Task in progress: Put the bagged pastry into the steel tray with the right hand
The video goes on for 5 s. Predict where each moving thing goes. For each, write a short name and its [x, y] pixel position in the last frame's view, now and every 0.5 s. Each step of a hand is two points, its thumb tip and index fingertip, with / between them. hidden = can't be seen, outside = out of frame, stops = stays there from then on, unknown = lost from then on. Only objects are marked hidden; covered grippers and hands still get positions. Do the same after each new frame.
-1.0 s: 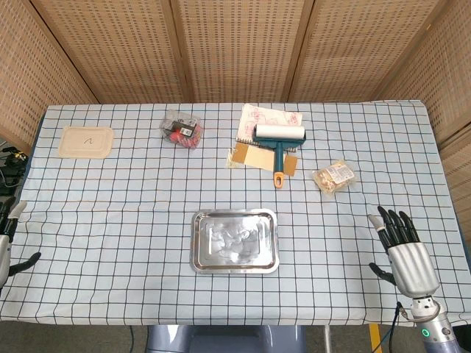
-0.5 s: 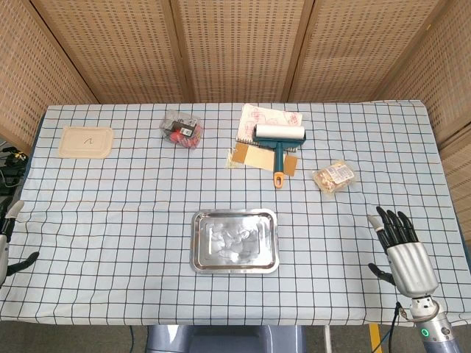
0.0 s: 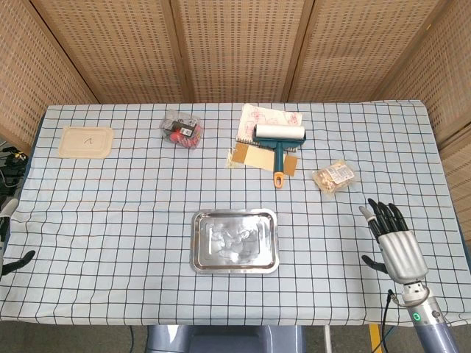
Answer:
bagged pastry: [333, 177] [333, 177] [333, 177] [333, 177] [324, 182] [300, 188] [255, 210] [233, 232] [231, 238] stops
left robot hand: [34, 252]/[16, 199] [31, 250]/[11, 197] [28, 248]/[9, 197] [29, 248]/[10, 196] [29, 249]/[10, 197] [30, 250]/[10, 197] [31, 251]/[10, 198] [31, 251]/[12, 198] [28, 251]/[7, 199] [26, 252]/[5, 199] [32, 254]/[14, 202]
right robot hand: [363, 257]/[360, 207] [341, 229]/[333, 180] [331, 207]/[324, 162] [330, 198]/[325, 161] [323, 197]/[319, 168] [299, 202]/[293, 174] [258, 226]/[247, 197] [241, 248]/[224, 215] [233, 259]/[216, 219] [266, 250]/[254, 205] [322, 247]/[313, 200]

